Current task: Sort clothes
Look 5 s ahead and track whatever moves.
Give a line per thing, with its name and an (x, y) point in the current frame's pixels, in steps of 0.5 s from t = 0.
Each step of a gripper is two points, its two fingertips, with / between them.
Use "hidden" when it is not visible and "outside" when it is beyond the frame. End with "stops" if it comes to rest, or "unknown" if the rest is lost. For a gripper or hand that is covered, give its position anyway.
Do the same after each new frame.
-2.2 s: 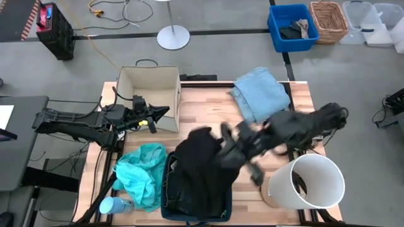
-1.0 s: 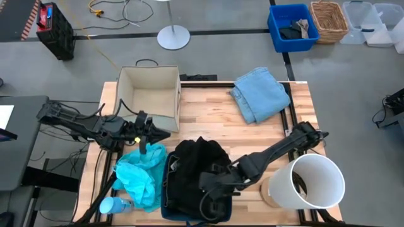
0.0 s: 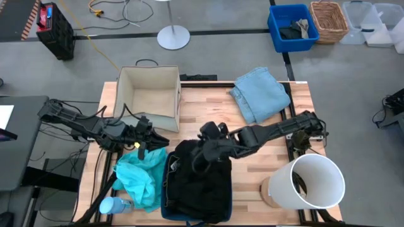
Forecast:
robot's left gripper: (169, 141)/(169, 144) (169, 143)/(168, 145) (168, 143)/(168, 146) (168, 143)/(168, 146) (168, 145)/(168, 148) (167, 150)/(165, 153) (160, 160)/(159, 164) (157, 155)/(156, 160) (158, 154)/(157, 158) (156, 157)/(155, 161) (156, 162)/(156, 169)
robot's right gripper: (193, 139)/(198, 134) (185, 155)/(192, 147) (185, 160)/(186, 159) (188, 182)/(188, 181) (191, 188)/(194, 182) (179, 183)/(182, 173) (176, 171)/(178, 162) (183, 168)/(186, 160) (195, 171)/(196, 170) (197, 173)/(197, 172) (180, 165)/(182, 159)

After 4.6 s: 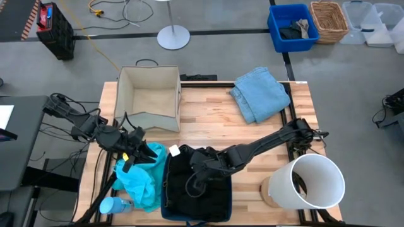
turquoise garment: (141, 175) (141, 175) (141, 175) (141, 176) (141, 176) (139, 170) (136, 161) (145, 104) (138, 78) (142, 79) (147, 84)
robot's left gripper: (157, 157)/(155, 162) (154, 164)/(154, 172) (145, 170)/(147, 178) (145, 172)/(146, 180) (147, 173)/(148, 180) (141, 174)/(141, 174) (133, 157)/(133, 157) (134, 104)/(134, 105) (125, 75)/(126, 75) (132, 82)/(132, 82) (143, 77)/(143, 77)
robot's right gripper: (193, 172)/(193, 172) (179, 164)/(182, 156) (178, 161)/(181, 153) (178, 161)/(181, 153) (178, 160)/(181, 153) (179, 161)/(181, 153) (179, 161)/(181, 153) (178, 161)/(181, 153) (173, 151)/(177, 145) (165, 134)/(169, 128) (174, 102)/(179, 96)

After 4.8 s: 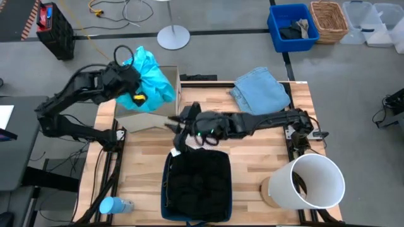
turquoise garment: (146, 82) (148, 88) (151, 93) stops
light blue jeans: (259, 95) (259, 95) (259, 95) (259, 95) (259, 95) (259, 95) (260, 95) (258, 96) (250, 97) (242, 99) (234, 98)
robot's left gripper: (139, 79)/(139, 79) (144, 77)/(145, 77) (145, 80)/(153, 83) (141, 76)/(150, 80) (142, 78)/(150, 82) (139, 76)/(148, 80) stops
robot's right gripper: (164, 123)/(168, 117) (200, 77)/(206, 72) (223, 82)/(229, 80) (227, 101)/(236, 94) (233, 95)/(242, 88) (237, 97)/(246, 91) (239, 101)/(247, 95) (242, 106)/(249, 101) (244, 108)/(244, 108) (238, 100)/(238, 100) (237, 89)/(237, 89)

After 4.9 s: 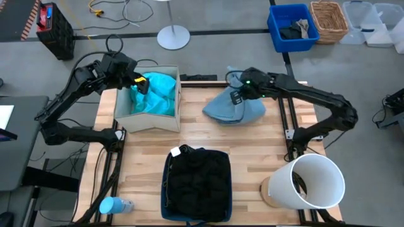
light blue jeans: (235, 101) (230, 86) (224, 70) (219, 57) (199, 52) (174, 56) (165, 72) (160, 90) (157, 97) (150, 100) (150, 100)
robot's left gripper: (140, 75)/(149, 79) (143, 76)/(151, 81) (143, 76)/(151, 80) (146, 68)/(152, 71) (138, 62)/(142, 64) (128, 54)/(131, 57) (133, 55)/(137, 59) (135, 62)/(140, 66) (145, 65)/(151, 69) (150, 74)/(156, 78) (168, 80)/(171, 83)
robot's right gripper: (238, 93)/(238, 93) (228, 78)/(228, 78) (224, 55)/(224, 55) (229, 33)/(229, 33) (202, 5)/(202, 5) (175, 20)/(175, 20) (158, 44)/(158, 44) (149, 84)/(149, 84) (148, 91)/(152, 88) (162, 82)/(167, 74) (193, 64)/(194, 63)

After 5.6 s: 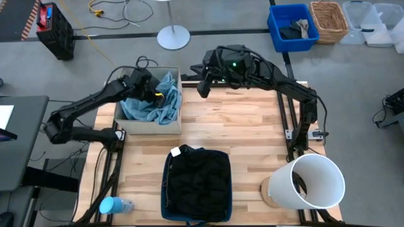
robot's left gripper: (165, 98)/(165, 98) (157, 108)/(157, 108) (159, 92)/(162, 94) (148, 87)/(149, 89) (139, 100)/(139, 100) (141, 105)/(141, 105) (150, 117)/(150, 117) (161, 134)/(161, 134) (163, 138)/(163, 138) (152, 156)/(152, 156) (154, 153)/(154, 153)
robot's right gripper: (191, 69)/(191, 69) (180, 80)/(180, 80) (177, 92)/(177, 92) (170, 97)/(170, 97) (197, 101)/(197, 101) (235, 122)/(235, 122) (243, 129)/(243, 129) (243, 131)/(243, 131) (243, 133)/(243, 133) (242, 134)/(242, 134) (243, 137)/(243, 137)

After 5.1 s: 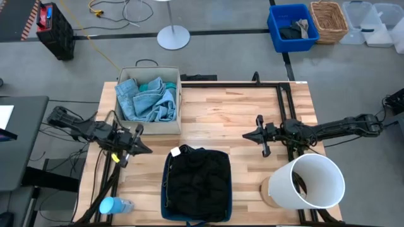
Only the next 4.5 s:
robot's left gripper: (152, 152)/(152, 152) (155, 150)/(155, 150) (159, 142)/(159, 142) (159, 137)/(159, 137) (159, 133)/(159, 133) stops
robot's right gripper: (243, 137)/(243, 137) (243, 136)/(243, 136) (243, 126)/(243, 126) (242, 135)/(242, 135) (242, 136)/(242, 135) (243, 141)/(243, 140) (247, 144)/(247, 143) stops

